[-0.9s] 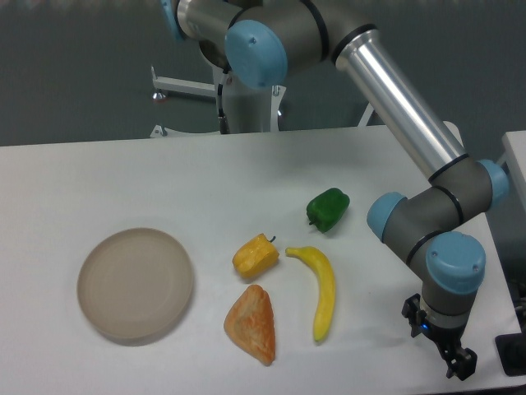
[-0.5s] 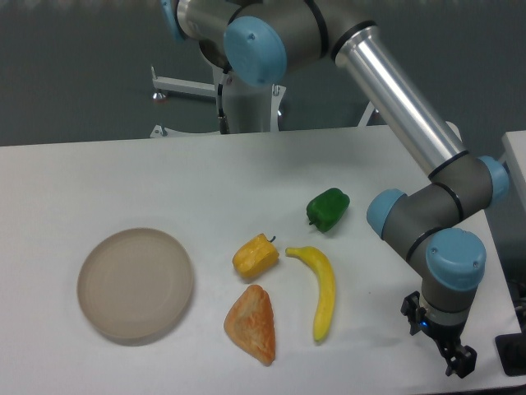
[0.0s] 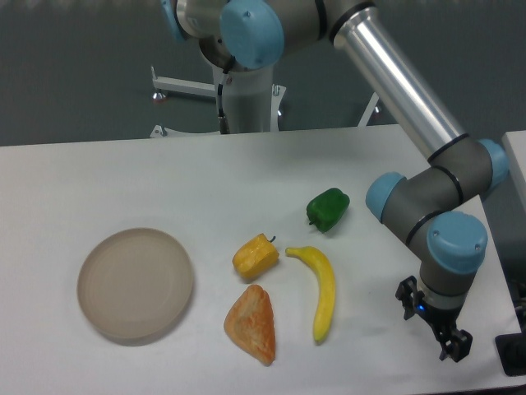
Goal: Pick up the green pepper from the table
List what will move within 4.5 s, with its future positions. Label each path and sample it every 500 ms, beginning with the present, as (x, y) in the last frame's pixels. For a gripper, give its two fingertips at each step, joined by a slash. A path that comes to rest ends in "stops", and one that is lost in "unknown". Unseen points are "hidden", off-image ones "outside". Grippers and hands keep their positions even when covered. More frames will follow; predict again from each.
green bell pepper: (328, 209) (328, 209) (328, 209) (328, 209) (328, 209) (328, 209) (328, 209) (325, 208) (333, 210) (359, 217)
gripper: (443, 355)/(410, 318) (444, 311)/(410, 276) (432, 263)/(398, 231) (390, 213)/(357, 186) (366, 198)/(333, 173) (359, 207)/(326, 183) (345, 210)/(314, 185) (341, 211)/(319, 193) (341, 209)/(329, 200) (372, 215)/(359, 205)

